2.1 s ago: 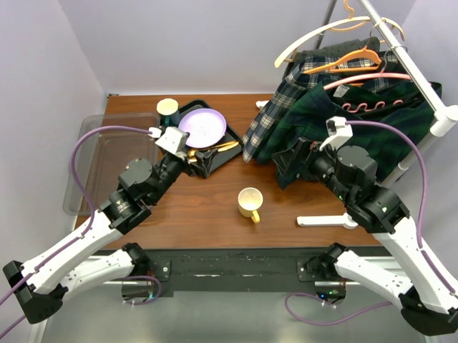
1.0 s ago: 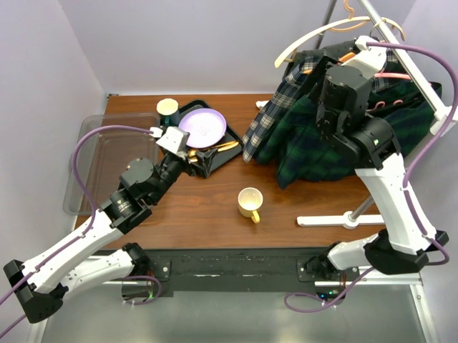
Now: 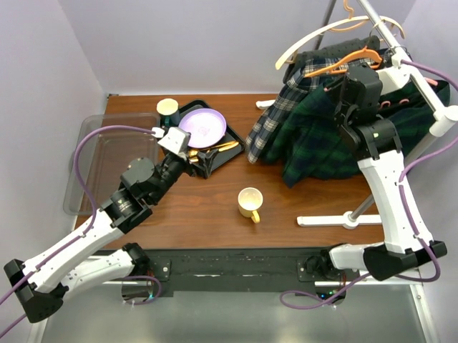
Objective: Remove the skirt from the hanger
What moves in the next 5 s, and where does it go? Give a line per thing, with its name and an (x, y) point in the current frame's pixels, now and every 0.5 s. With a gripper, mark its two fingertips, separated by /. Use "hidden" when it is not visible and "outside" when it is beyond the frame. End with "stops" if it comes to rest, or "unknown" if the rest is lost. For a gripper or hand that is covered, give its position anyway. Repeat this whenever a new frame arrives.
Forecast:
green tartan skirt: (352, 129) (365, 130) (358, 126) (346, 128) (330, 143) (326, 158) (326, 168) (318, 164) (312, 162) (281, 161) (255, 155)
pink hanger: (383, 87) (388, 80) (388, 74) (380, 73) (368, 84) (365, 98) (371, 107) (364, 101) (360, 96) (345, 96) (345, 105)
robot's left gripper: (191, 134)/(217, 149) (192, 134)/(218, 149) (193, 134)/(219, 150) (193, 134)/(219, 150) (193, 134)/(218, 150) (213, 125)/(233, 151) (246, 138)/(257, 166) (293, 153)/(306, 184) (293, 164)/(293, 164) (253, 147)/(253, 147) (212, 131)/(213, 131)
robot's right gripper: (341, 77)/(348, 85) (346, 81)/(346, 81) (348, 75)/(348, 76) (340, 75)/(341, 76) (337, 89)/(337, 89) (337, 101)/(337, 102) (339, 105)/(339, 105) (335, 101)/(335, 101) (337, 92)/(337, 92) (342, 79)/(342, 79) (376, 71)/(375, 71)

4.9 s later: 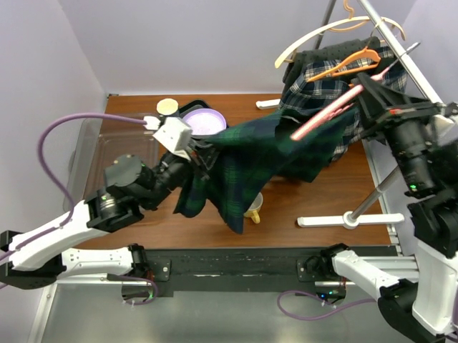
green tartan skirt: (258, 157) (242, 147) (238, 150) (164, 147) (120, 133) (140, 124) (119, 106) (77, 112) (80, 138) (112, 155) (126, 164)
pink hanger: (342, 105) (360, 104) (347, 94) (347, 89) (353, 106) (353, 119) (353, 119) (351, 121) (347, 123) (344, 125) (342, 127)
robot's left gripper: (225, 135)/(225, 135) (187, 116)/(187, 117) (205, 113)/(205, 113) (145, 97)/(146, 97) (83, 54)/(83, 54) (131, 50)/(131, 50) (97, 18)/(97, 18) (18, 9)/(19, 9) (104, 91)/(104, 91) (106, 133)/(106, 133) (85, 140)/(106, 131)
robot's right gripper: (360, 75)/(360, 75) (392, 65)/(391, 65) (365, 51)/(364, 51) (379, 45)/(378, 45) (368, 75)/(367, 76) (352, 96)/(351, 97) (345, 97)/(345, 98) (341, 98)/(341, 99) (339, 102)/(339, 103) (334, 104)/(334, 104) (332, 105)/(331, 106)

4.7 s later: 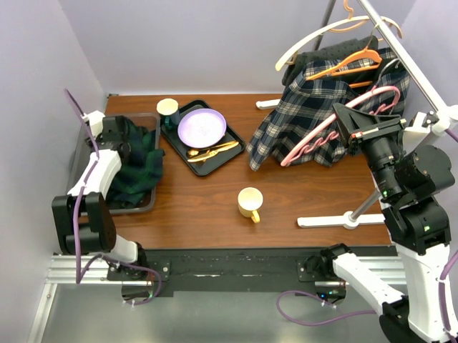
green tartan skirt: (127, 163) (125, 164) (124, 165) (120, 166) (118, 166) stops
pink hanger: (342, 126) (341, 127) (340, 129) (340, 129) (339, 128) (344, 123) (361, 113) (369, 111) (370, 115) (370, 126) (372, 138)
robot's left gripper: (97, 159)/(106, 154) (100, 122)/(122, 114) (109, 180)/(122, 170) (114, 136)/(133, 126) (152, 97)/(172, 104) (247, 115)/(258, 137) (250, 120)/(264, 141) (243, 117)/(258, 138) (239, 119)/(255, 140) (231, 121)/(249, 141) (226, 121)/(245, 139)
robot's right gripper: (334, 104)/(334, 104) (330, 107)/(330, 108) (331, 109)/(331, 110) (330, 109)/(330, 109) (324, 109)/(324, 109) (327, 107)/(327, 107) (348, 92)/(348, 92) (351, 90)/(351, 90) (353, 90)/(353, 97) (359, 92)/(360, 112) (365, 104)/(368, 123)

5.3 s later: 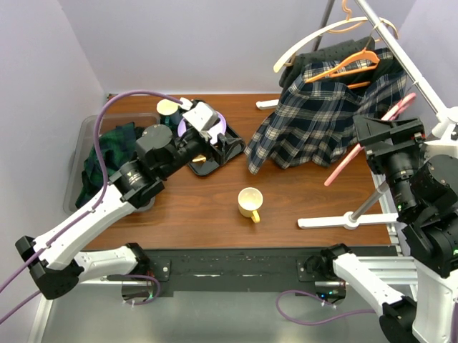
pink hanger: (371, 137) (378, 129) (382, 122) (389, 120) (392, 120) (392, 121) (392, 121) (391, 121) stops
navy and white plaid skirt: (322, 114) (322, 114) (322, 114) (323, 114) (322, 114) (322, 114) (322, 114) (323, 113) (324, 112) (322, 111) (310, 103)
orange hanger: (347, 66) (347, 66) (347, 66) (348, 66) (347, 66) (347, 66) (347, 66) (348, 66) (348, 65) (345, 63) (341, 57)
robot's left gripper: (221, 120)/(240, 138) (211, 119)/(233, 137) (203, 125)/(225, 142) (195, 134)/(219, 153) stops
robot's right gripper: (355, 114)/(364, 134) (349, 125)/(365, 143) (367, 125)/(376, 133) (334, 68)/(342, 78) (328, 42)/(342, 45) (303, 68)/(317, 59) (316, 62)/(332, 48) (330, 69)/(339, 53) (340, 69)/(348, 51) (341, 64)/(345, 48) (342, 45)/(343, 39)

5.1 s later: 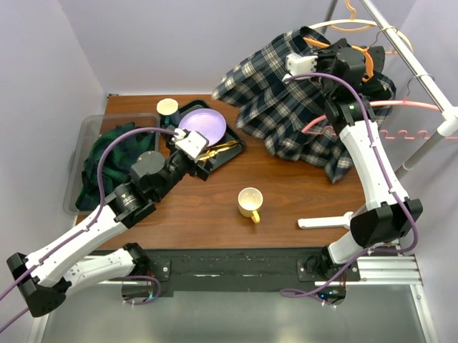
navy and white plaid skirt: (308, 101) (309, 97) (304, 91) (301, 91) (297, 90) (288, 98) (275, 112) (261, 126) (252, 127) (248, 131) (242, 142)
orange hanger: (340, 56) (341, 52) (342, 45) (339, 45) (338, 43) (338, 47) (329, 57) (317, 67) (313, 70) (309, 74) (305, 79)
robot's left gripper: (193, 133)/(217, 153) (192, 133)/(217, 152) (192, 132)/(217, 152) (191, 133)/(216, 152) (190, 133)/(216, 152) (191, 133)/(216, 153) (192, 132)/(218, 151) (181, 107)/(212, 125) (186, 97)/(216, 117) (200, 96)/(228, 120) (219, 98)/(239, 121)
robot's right gripper: (341, 45)/(342, 40) (342, 41)/(343, 36) (343, 33)/(344, 27) (339, 32)/(340, 27) (339, 28)/(340, 22) (339, 32)/(341, 26) (325, 47)/(326, 42) (306, 59)/(307, 54) (305, 59)/(307, 53) (297, 63)/(299, 58) (292, 69)/(294, 64)

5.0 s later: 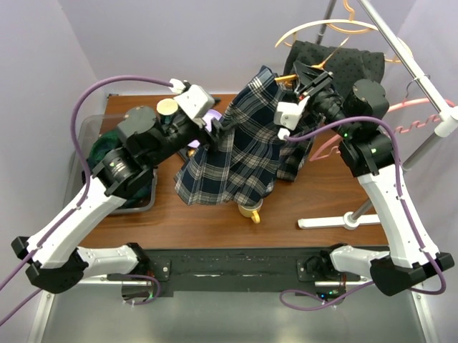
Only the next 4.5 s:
pink hanger: (385, 125) (383, 126) (381, 129) (378, 130) (380, 132) (384, 137) (384, 137) (382, 135) (379, 134) (376, 133)
navy and white plaid skirt: (242, 143) (233, 136) (219, 131) (199, 114) (166, 93) (117, 88) (80, 105) (83, 126) (99, 145) (107, 156)
orange hanger: (304, 79) (294, 76) (290, 67) (298, 52) (306, 40) (315, 45) (329, 53) (331, 62) (322, 83) (311, 102)
robot's left gripper: (221, 100)/(239, 120) (216, 108)/(216, 108) (190, 100)/(190, 100) (169, 62)/(169, 62) (144, 25)/(144, 25) (75, 7)/(75, 7) (13, 43)/(13, 43) (13, 58)/(13, 58) (112, 119)/(113, 119) (126, 151)/(131, 148)
robot's right gripper: (292, 70)/(293, 64) (294, 65)/(297, 60) (302, 48)/(307, 43) (307, 36)/(314, 31) (339, 7)/(348, 3) (341, 23)/(349, 20) (342, 36)/(351, 32) (341, 46)/(349, 42) (317, 76)/(324, 72) (317, 94)/(323, 90)

